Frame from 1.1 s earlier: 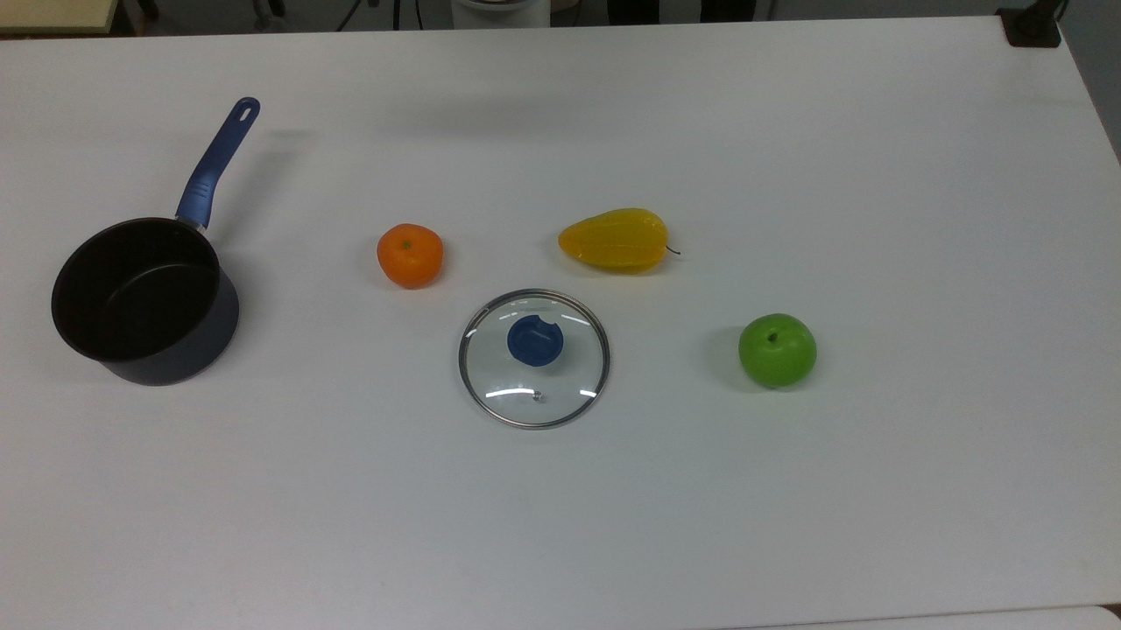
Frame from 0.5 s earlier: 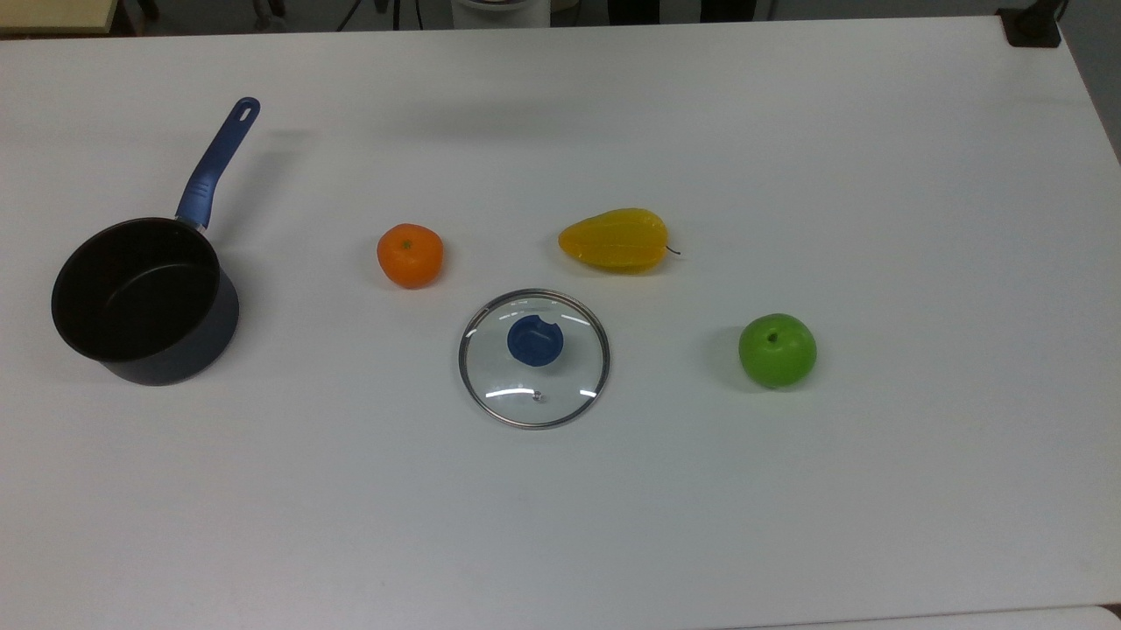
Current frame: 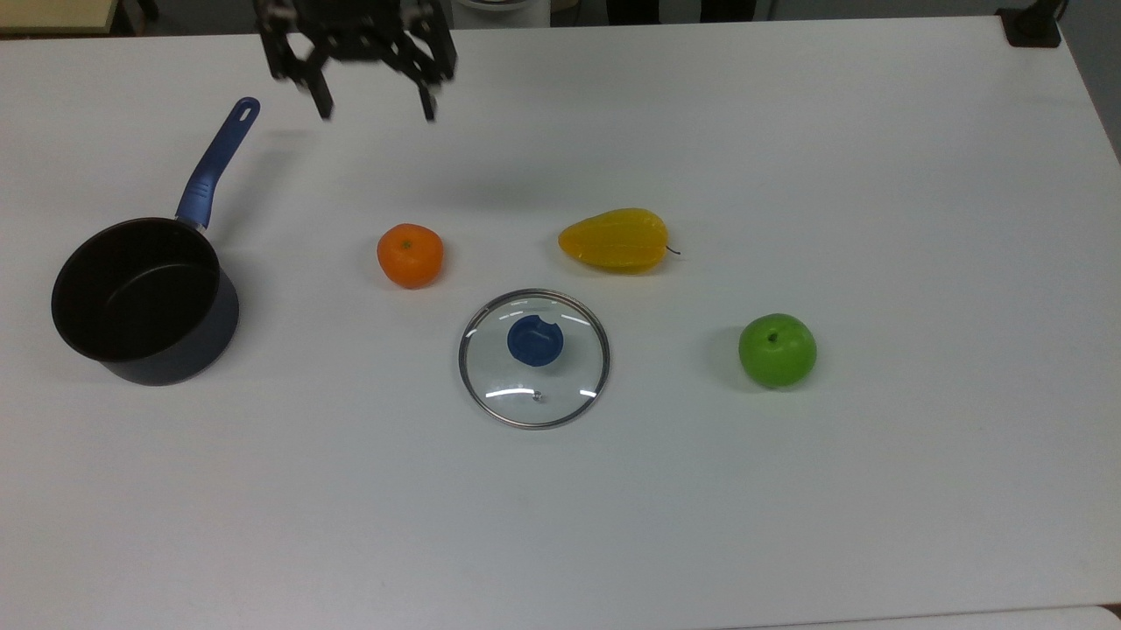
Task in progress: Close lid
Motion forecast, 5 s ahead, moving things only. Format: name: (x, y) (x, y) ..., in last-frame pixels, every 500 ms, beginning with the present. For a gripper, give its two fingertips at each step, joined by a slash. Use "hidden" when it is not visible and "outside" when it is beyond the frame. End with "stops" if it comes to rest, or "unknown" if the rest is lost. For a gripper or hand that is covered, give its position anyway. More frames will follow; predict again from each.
glass lid with blue knob: (534, 357) (534, 357) (534, 357) (534, 357) (534, 357) (534, 357) (533, 354) (518, 342) (422, 310) (257, 272) (126, 246)
black two-finger gripper: (326, 119)/(431, 121) (440, 249)/(534, 256) (473, 303)/(560, 317) (491, 328)/(574, 344) (498, 338)/(576, 355) (499, 345)/(575, 363) (499, 344)/(569, 361) (485, 332)/(547, 347) (384, 295)/(449, 316) (212, 251)/(274, 274) (74, 219)/(128, 244)

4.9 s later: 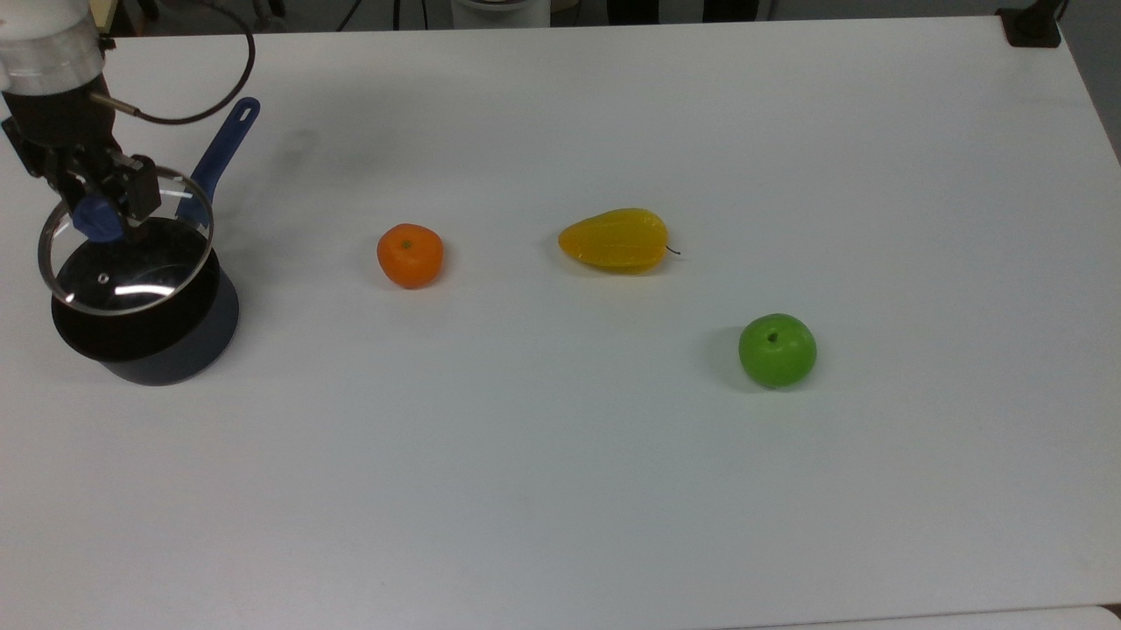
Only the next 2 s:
glass lid with blue knob: (126, 240) (128, 282) (133, 287) stops
black two-finger gripper: (74, 214)/(128, 238) (78, 253)/(128, 277) (84, 259)/(135, 283) (85, 261)/(137, 285) (75, 258)/(148, 287)

